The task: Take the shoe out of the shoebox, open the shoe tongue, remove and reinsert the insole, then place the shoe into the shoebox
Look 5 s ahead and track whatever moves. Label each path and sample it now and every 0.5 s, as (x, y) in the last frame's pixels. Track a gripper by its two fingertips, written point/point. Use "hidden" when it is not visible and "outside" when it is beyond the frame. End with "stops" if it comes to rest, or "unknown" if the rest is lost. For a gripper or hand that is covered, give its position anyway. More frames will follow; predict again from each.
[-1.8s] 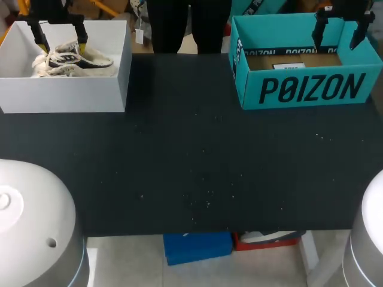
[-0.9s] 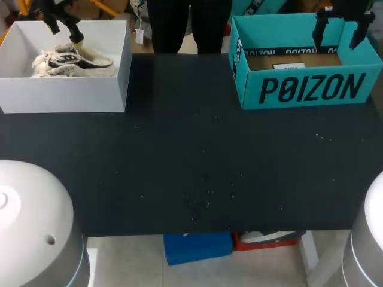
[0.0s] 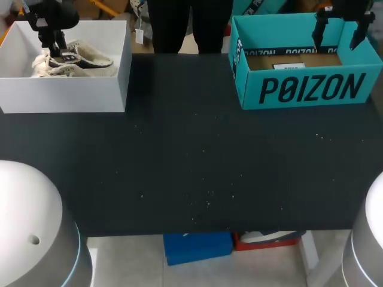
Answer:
black and white canvas sneaker: (73, 78) (73, 78) (73, 78) (73, 77) (74, 72) (80, 51) (95, 41) (150, 71) (168, 111) (178, 141) (181, 145)
white insole with blue underside: hidden hidden hidden hidden hidden hidden (97, 42) (152, 73) (170, 113) (180, 143) (183, 148)
robot's left gripper: (64, 50)/(62, 61) (66, 53)/(64, 64) (71, 63)/(70, 72) (76, 73)/(74, 79) (75, 73)/(75, 74) (74, 41)/(74, 42) (93, 19)/(93, 20) (150, 52)/(150, 53) (176, 107)/(176, 108) (183, 130)/(183, 131) (192, 142)/(192, 143)

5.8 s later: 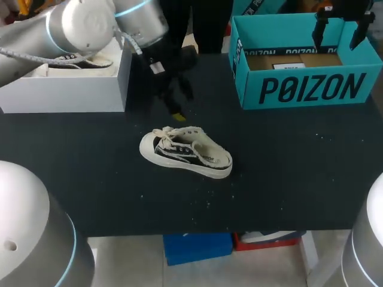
robot's left gripper: (193, 103)/(185, 121) (153, 93)/(140, 114) (143, 94)/(131, 118) stops
robot's right gripper: (318, 49)/(348, 49) (318, 49)/(348, 49) (318, 49)/(348, 49) (318, 49)/(348, 49) (267, 82)/(294, 74) (247, 103)/(263, 88) (231, 122)/(240, 103) (223, 141)/(232, 118) (228, 151)/(236, 128) (227, 164)/(236, 139) (229, 165)/(236, 141)

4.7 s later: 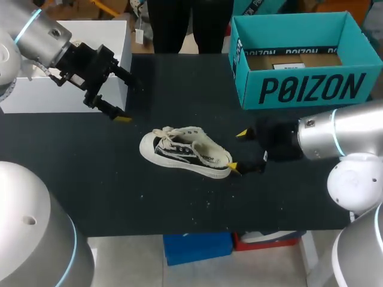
robot's left gripper: (142, 95)/(131, 119) (142, 95)/(131, 119) (142, 95)/(131, 119) (142, 95)/(131, 119) (142, 95)/(131, 119) (142, 95)/(131, 119) (142, 95)/(131, 119) (142, 95)/(131, 119) (147, 94)/(140, 118) (156, 105)/(158, 126) (155, 108)/(165, 127)
robot's right gripper: (228, 166)/(236, 142) (226, 167)/(233, 144) (218, 173)/(226, 150) (212, 175)/(219, 152) (216, 169)/(219, 149) (218, 164)/(220, 145) stops

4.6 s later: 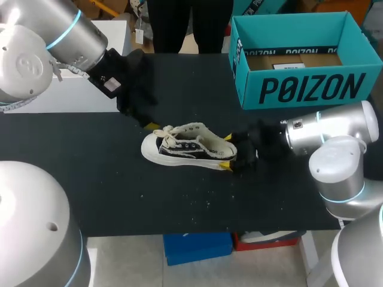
robot's left gripper: (156, 105)/(158, 126) (156, 109)/(168, 127) (150, 111)/(175, 124) (163, 122)/(193, 133) (172, 123)/(200, 136) (177, 126)/(203, 142) (177, 131)/(199, 145) (183, 138)/(188, 141) (191, 134)/(192, 135) (173, 127)/(174, 128) (146, 126)/(159, 132)

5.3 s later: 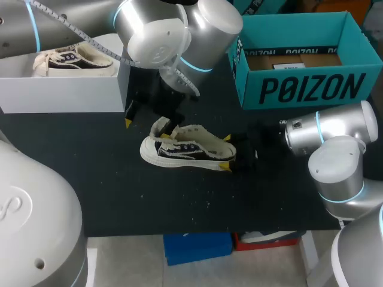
robot's left gripper: (130, 125)/(156, 136) (120, 130)/(148, 140) (129, 126)/(157, 137) (172, 117)/(184, 122) (189, 120)/(189, 120) (187, 122)/(187, 122) (187, 122)/(187, 122) (191, 131)/(191, 131) (197, 136)/(197, 136) (196, 148)/(196, 148) (197, 158)/(197, 158)

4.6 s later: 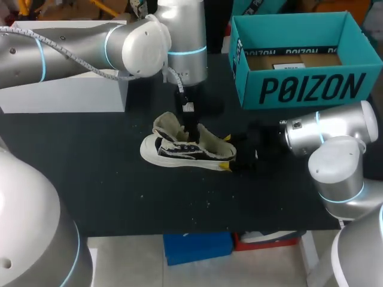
white insole with blue underside: (189, 152) (189, 152) (189, 152) (189, 152) (189, 152) (189, 153) (189, 152) (189, 151) (190, 149) (191, 146) (193, 145)
robot's left gripper: (196, 151)/(196, 151) (197, 158)/(197, 158) (198, 163)/(198, 163) (200, 158)/(199, 163) (198, 156)/(197, 164) (195, 155)/(194, 166) (195, 150)/(195, 160) (193, 153)/(193, 155) (197, 153)/(197, 154) (199, 141)/(199, 141) (202, 146)/(202, 147)

